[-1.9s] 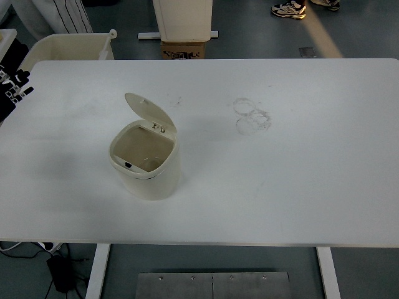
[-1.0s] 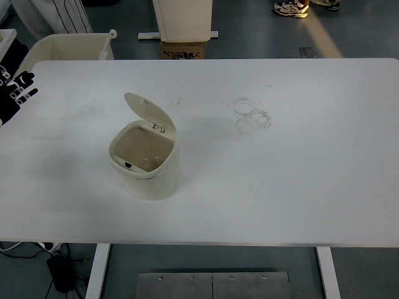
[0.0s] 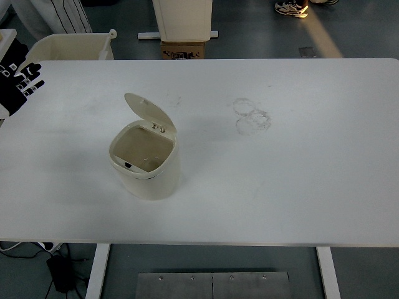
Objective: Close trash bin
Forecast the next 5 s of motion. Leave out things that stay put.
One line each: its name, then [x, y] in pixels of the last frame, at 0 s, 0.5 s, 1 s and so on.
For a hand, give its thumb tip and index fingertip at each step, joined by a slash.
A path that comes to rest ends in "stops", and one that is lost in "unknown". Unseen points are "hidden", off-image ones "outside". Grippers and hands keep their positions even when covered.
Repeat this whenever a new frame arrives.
black and white robot hand: [24, 59]/[33, 64] [42, 16]/[51, 23] outside [140, 62]/[133, 59] [148, 80]/[147, 73] [146, 98]/[148, 89] [141, 120]/[146, 110] [128, 144]/[136, 133] [122, 159]/[131, 146] [124, 164]/[132, 151] [125, 166]/[134, 154]

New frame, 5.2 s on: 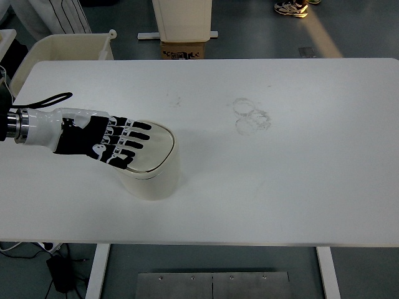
black and white robot hand: [126, 167]/[135, 154] [125, 169]/[133, 159] [124, 170]/[133, 163] [120, 166]/[127, 153] [115, 175]/[125, 153] [112, 181]/[124, 155] [112, 184]/[125, 157] [111, 186]/[123, 159] [111, 187]/[123, 160] [111, 183]/[122, 156] [113, 165]/[123, 140]

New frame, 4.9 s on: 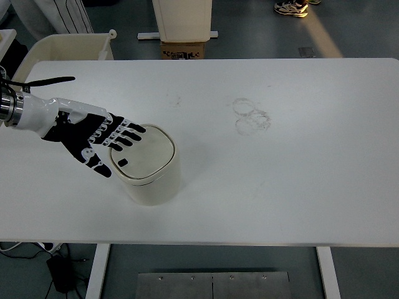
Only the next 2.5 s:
black and white robot hand: [110, 176]/[122, 149] [121, 134]/[129, 112] [122, 36]/[125, 25] outside outside [10, 19]/[17, 29]

